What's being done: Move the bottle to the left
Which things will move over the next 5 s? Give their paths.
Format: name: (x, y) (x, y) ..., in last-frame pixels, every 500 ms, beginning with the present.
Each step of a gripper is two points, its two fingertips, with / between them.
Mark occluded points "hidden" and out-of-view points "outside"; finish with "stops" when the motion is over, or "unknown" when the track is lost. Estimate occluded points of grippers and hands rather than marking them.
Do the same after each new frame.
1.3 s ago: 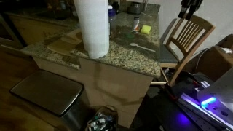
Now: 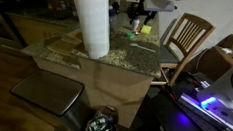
small white and orange bottle: (136, 24) (136, 24) (136, 24) (136, 24) (136, 24) (136, 24) (136, 24) (136, 24) (136, 24) (138, 22) (143, 12)
gripper: (144, 23)/(131, 23) (163, 7)/(151, 3) (159, 13)/(147, 8) (145, 15)/(136, 8) (146, 15)/(136, 8) (142, 14)/(133, 8) (143, 23)/(133, 19) (143, 24)/(133, 19) (142, 27)/(133, 23) (140, 26)/(134, 23) (144, 16)/(138, 14)

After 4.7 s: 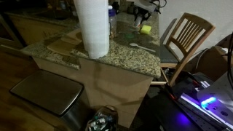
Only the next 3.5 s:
small white and orange bottle: (138, 20) (148, 5) (162, 3) (166, 7) (154, 23) (142, 39) (132, 45) (129, 45)
gripper: (141, 23)/(135, 20) (150, 8)/(143, 6) (166, 4)/(158, 2) (169, 10)/(161, 7) (154, 33)/(146, 34) (145, 40)/(138, 42) (132, 47)/(124, 48) (134, 45)/(124, 48)

